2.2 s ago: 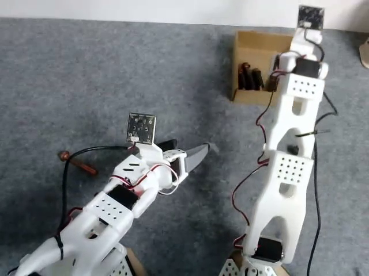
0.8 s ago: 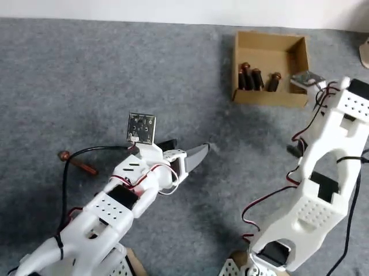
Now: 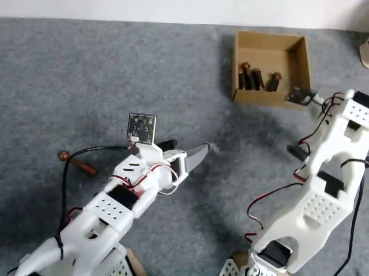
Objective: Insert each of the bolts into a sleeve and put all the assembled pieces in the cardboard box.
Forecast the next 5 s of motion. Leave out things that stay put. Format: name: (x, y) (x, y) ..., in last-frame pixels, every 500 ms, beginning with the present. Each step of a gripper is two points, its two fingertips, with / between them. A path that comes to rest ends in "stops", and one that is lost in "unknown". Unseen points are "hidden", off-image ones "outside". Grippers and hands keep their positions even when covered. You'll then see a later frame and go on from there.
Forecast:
black sleeve: (298, 152) (295, 152) (290, 152) (288, 151) (285, 150) (285, 150) (286, 149) (287, 149) hidden (280, 147) (280, 147)
left gripper: (176, 141)/(209, 144) (176, 141)/(209, 144) (176, 141)/(209, 144) (176, 141)/(209, 144) (176, 141)/(209, 144) (174, 141)/(206, 142) (130, 142)/(160, 136) (85, 147)/(112, 131) (69, 160)/(96, 142) (63, 167)/(86, 144) (60, 181)/(73, 158)
right gripper: (302, 152)/(318, 162) (293, 147)/(310, 160) (287, 145)/(303, 158) (285, 145)/(300, 155) (282, 144)/(297, 154) (281, 146)/(297, 154) (283, 145)/(299, 152) (284, 140)/(302, 145) (282, 123)/(305, 130) (271, 137)/(292, 140) (270, 137)/(291, 140)

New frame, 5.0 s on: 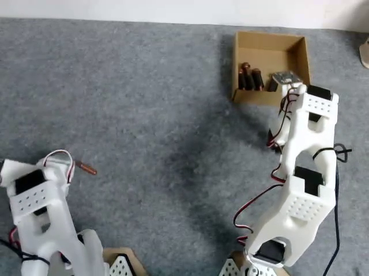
copper bolt: (77, 163) (78, 162) (78, 162) (80, 161) (84, 155) (84, 155) (84, 155) (84, 155) (83, 153) (82, 150) (70, 147)
black sleeve: (280, 147) (278, 147) (276, 148) (273, 151) (266, 152) hidden hidden hidden hidden (246, 126) (239, 129)
left gripper: (60, 181)/(73, 158) (63, 183)/(74, 160) (66, 184)/(74, 161) (70, 185)/(77, 166) (61, 161)/(67, 144) (64, 155)/(70, 140) (68, 158)/(75, 144) (72, 159)/(80, 147) (73, 154)/(80, 146) (72, 148)/(78, 143) (61, 145)/(67, 140)
right gripper: (270, 137)/(291, 140) (269, 138)/(288, 142) (269, 139)/(285, 144) (267, 144)/(279, 147) (259, 145)/(271, 146) (254, 143)/(265, 141) (254, 143)/(265, 142) (254, 144)/(265, 143) (254, 143)/(265, 142) (244, 131)/(256, 130) (233, 132)/(246, 130)

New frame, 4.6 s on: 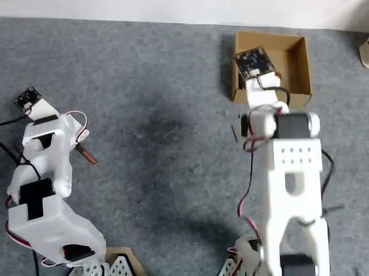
copper bolt: (81, 150) (67, 147) (100, 135) (132, 120) (158, 107) (179, 102) (190, 109) (190, 112) (190, 118) (189, 124) (194, 128)
black sleeve: (246, 126) (238, 130) (232, 128) (220, 134) (206, 141) (198, 145) (197, 145) (193, 142) (192, 136) (190, 133) (194, 133)
left gripper: (72, 148)/(78, 143) (58, 144)/(64, 139) (94, 131)/(100, 127) (127, 117)/(134, 115) (155, 103)/(162, 103) (176, 98)/(184, 98) (188, 106)/(197, 105) (188, 109)/(197, 108) (188, 115)/(197, 115) (186, 120)/(196, 120) (171, 120)/(198, 126)
right gripper: (240, 126)/(253, 126) (231, 133)/(244, 131) (225, 132)/(238, 131) (213, 137)/(226, 135) (200, 143)/(212, 141) (192, 147)/(204, 144) (191, 147)/(203, 144) (188, 144)/(198, 141) (187, 138)/(198, 134) (186, 136)/(197, 131) (190, 136)/(200, 132)

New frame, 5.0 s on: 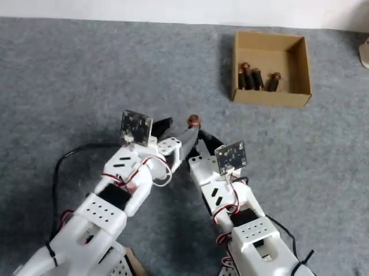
copper bolt: (194, 128) (206, 151) (224, 141) (248, 116) (272, 92) (287, 74) (289, 66) (291, 61) (292, 66) hidden hidden
black sleeve: (194, 133) (206, 155) (223, 144) (247, 119) (271, 94) (286, 76) (288, 69) (290, 63) (291, 67) hidden hidden
left gripper: (171, 120)/(198, 126) (161, 143)/(195, 145) (153, 140)/(191, 142) stops
right gripper: (190, 136)/(200, 132) (200, 154)/(212, 151) (216, 141)/(229, 142) (241, 116)/(253, 118) (265, 91)/(277, 93) (280, 74)/(292, 76) (283, 67)/(294, 69) (284, 63)/(297, 64) (285, 67)/(298, 68) (276, 72)/(295, 68) (283, 67)/(303, 67)

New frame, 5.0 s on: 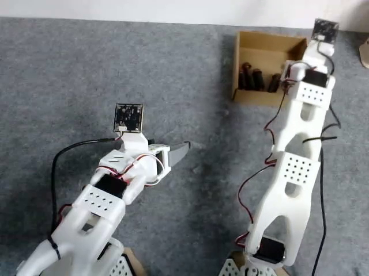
left gripper: (153, 141)/(189, 143) (153, 141)/(188, 143) (151, 141)/(169, 142) (150, 147)/(156, 147) (137, 150)/(142, 150) (116, 151)/(122, 150) (104, 156)/(111, 156) (105, 162)/(111, 163) (104, 165)/(111, 167) (91, 168)/(97, 171) (96, 180)/(103, 182)
right gripper: (283, 67)/(303, 67) (275, 74)/(295, 73) (274, 73)/(294, 72) (283, 67)/(303, 68) (278, 88)/(300, 90) (263, 123)/(287, 126) (258, 144)/(282, 148) (254, 159)/(278, 162) (253, 171)/(277, 174) (245, 185)/(269, 185) (242, 192)/(266, 191)

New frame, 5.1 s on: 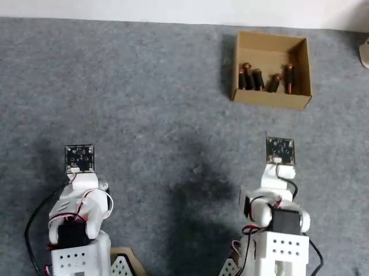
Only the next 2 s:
left gripper: (97, 183)/(104, 184) (97, 193)/(104, 194) stops
right gripper: (242, 194)/(266, 192) (243, 190)/(259, 191) (242, 194)/(257, 195) stops

